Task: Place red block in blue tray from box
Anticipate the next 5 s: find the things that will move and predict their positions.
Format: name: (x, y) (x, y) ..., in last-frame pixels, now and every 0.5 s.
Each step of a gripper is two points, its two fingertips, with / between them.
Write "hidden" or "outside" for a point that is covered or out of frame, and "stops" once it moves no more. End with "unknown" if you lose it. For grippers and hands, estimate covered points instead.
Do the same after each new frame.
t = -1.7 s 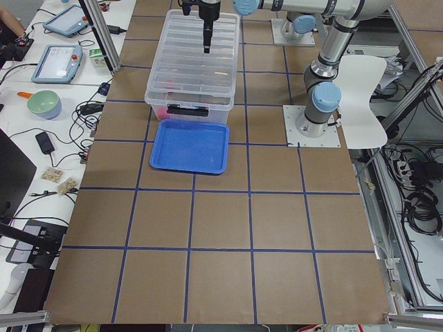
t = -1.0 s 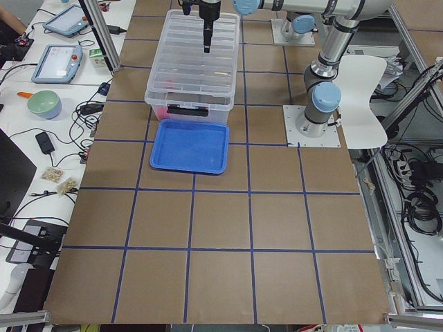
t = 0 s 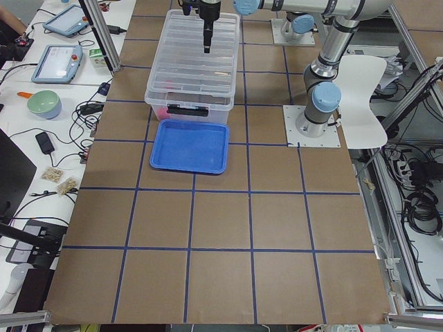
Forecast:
clear plastic box lid: (195, 53) (195, 52) (195, 50) (195, 47) (196, 44) (196, 40) (197, 36) (198, 34) stops
robot's right gripper: (200, 14)/(202, 5) (200, 16)/(203, 7) (199, 14)/(202, 5) (198, 10)/(201, 1) (199, 8)/outside (200, 6)/outside (201, 2)/outside outside outside outside outside

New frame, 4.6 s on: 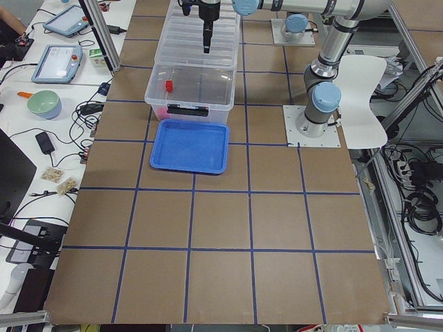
robot's left gripper: (207, 54)/(208, 41) (206, 56)/(208, 44) (204, 69)/(207, 56) (205, 87)/(205, 74) (207, 95)/(206, 82) (209, 98)/(208, 85) (209, 100)/(209, 86) (210, 105)/(209, 92) (210, 110)/(209, 97) (210, 112)/(208, 101) (208, 109)/(208, 105)

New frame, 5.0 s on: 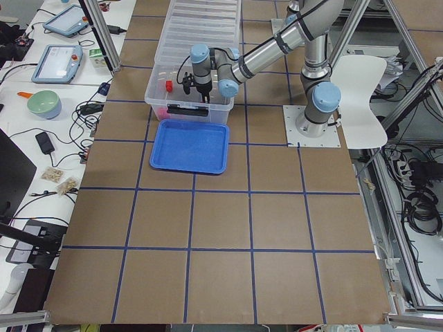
clear plastic box lid: (199, 32) (199, 32) (199, 32) (199, 32) (199, 32) (199, 32) (198, 33) (198, 33) (198, 35) (197, 39) (196, 44)
red block: hidden hidden (198, 89) (189, 100) (184, 119) (183, 142) (184, 145) (185, 147) stops
robot's left gripper: (208, 109)/(207, 104) (208, 102)/(208, 97) (205, 81)/(204, 76) (196, 96)/(197, 90) (186, 131)/(187, 125) (189, 146)/(190, 140) (189, 152)/(190, 146) (189, 149)/(190, 139) (188, 134)/(191, 117) (191, 95)/(194, 79) (202, 63)/(205, 49)
robot's right gripper: outside outside outside outside outside outside outside outside outside (203, 3)/outside (202, 8)/outside

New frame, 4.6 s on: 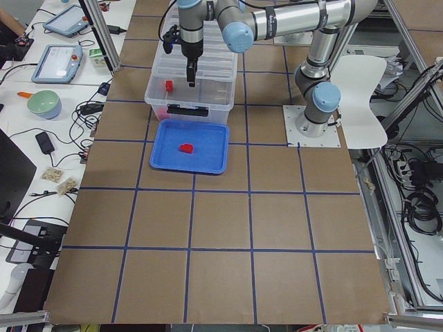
clear plastic box lid: (197, 39) (196, 45) (195, 51) (195, 55) stops
robot's left gripper: (192, 87)/(195, 71) (204, 59)/(207, 46) (207, 50)/(210, 37) (206, 56)/(207, 43) stops
robot's right gripper: (203, 4)/outside (202, 9)/outside (202, 14)/(203, 4) (202, 16)/(203, 6) (202, 15)/(203, 6) (199, 9)/outside outside outside outside stops

